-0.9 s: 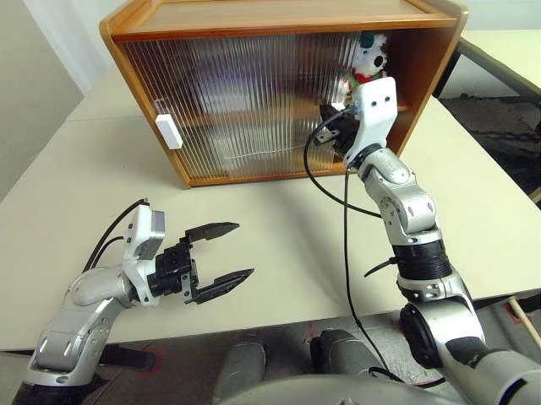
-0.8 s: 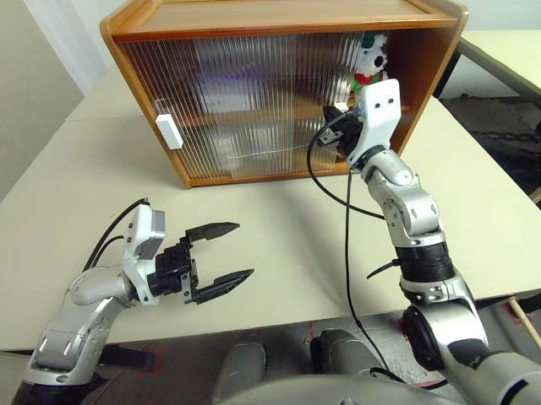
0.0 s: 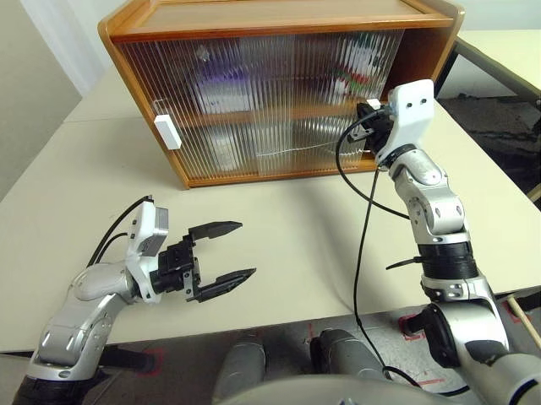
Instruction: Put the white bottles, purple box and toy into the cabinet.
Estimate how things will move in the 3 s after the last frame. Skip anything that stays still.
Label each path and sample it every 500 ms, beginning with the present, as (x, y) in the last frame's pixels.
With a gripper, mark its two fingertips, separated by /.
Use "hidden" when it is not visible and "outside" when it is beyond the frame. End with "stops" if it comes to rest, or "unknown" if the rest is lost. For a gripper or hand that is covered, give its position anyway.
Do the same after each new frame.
ribbed glass sliding door with white handle: (318, 100) (344, 100) (351, 98) (351, 98) (353, 98) stops
left gripper: (243, 224)/(256, 269) (243, 224)/(256, 269) (242, 228)/(255, 272) (240, 230)/(254, 274) (189, 227)/(212, 258) (106, 223)/(145, 232) (72, 218)/(118, 218)
right gripper: (359, 104)/(380, 102) (382, 102)/(402, 100) (391, 100)/(411, 100) (387, 98)/(414, 98) (401, 124)/(434, 121) (434, 166)/(465, 162) (445, 183)/(475, 178)

